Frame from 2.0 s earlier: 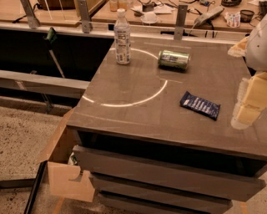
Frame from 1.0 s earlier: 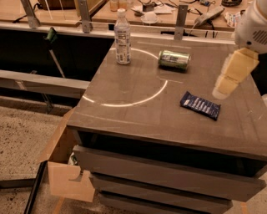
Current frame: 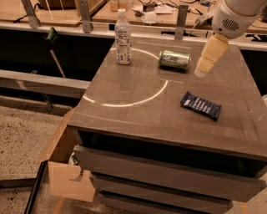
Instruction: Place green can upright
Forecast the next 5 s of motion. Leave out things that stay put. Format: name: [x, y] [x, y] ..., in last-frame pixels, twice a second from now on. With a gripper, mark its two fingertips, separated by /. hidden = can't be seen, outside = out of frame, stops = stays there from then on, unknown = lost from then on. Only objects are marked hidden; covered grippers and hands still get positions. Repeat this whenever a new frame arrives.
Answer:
green soda can: [174, 60] [174, 60] [174, 60] [174, 60] [174, 60] [174, 60] [174, 60] [174, 62] [177, 56] [183, 43] [186, 34]
robot gripper: [199, 74]/[217, 35] [192, 71]/[209, 37] [185, 68]/[200, 40] [179, 70]/[190, 43] [175, 72]/[184, 46] [171, 72]/[180, 47] [166, 73]/[175, 49] [163, 72]/[170, 53] [166, 64]/[172, 48] [170, 50]/[176, 36] [171, 39]/[177, 26]

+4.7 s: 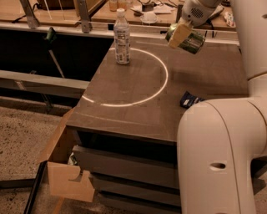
green soda can: [185, 39] [186, 32] [186, 34] [172, 40] [166, 45] [162, 48] [158, 51] [154, 57] [150, 59] [149, 63] [147, 67]
robot gripper: [171, 46]/[177, 31] [171, 36]/[177, 24] [170, 36]/[176, 24] [159, 42]/[165, 29] [153, 45]/[159, 32] [150, 48]/[156, 34] [147, 50]/[153, 36] [143, 55]/[149, 41] [139, 59]/[146, 43] [138, 63]/[145, 48] [137, 68]/[145, 52]

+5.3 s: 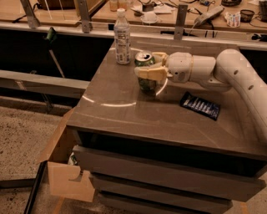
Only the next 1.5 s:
robot gripper: [136, 72]/[144, 56] [138, 74]/[146, 58] [141, 81]/[148, 57] [143, 87]/[149, 55]

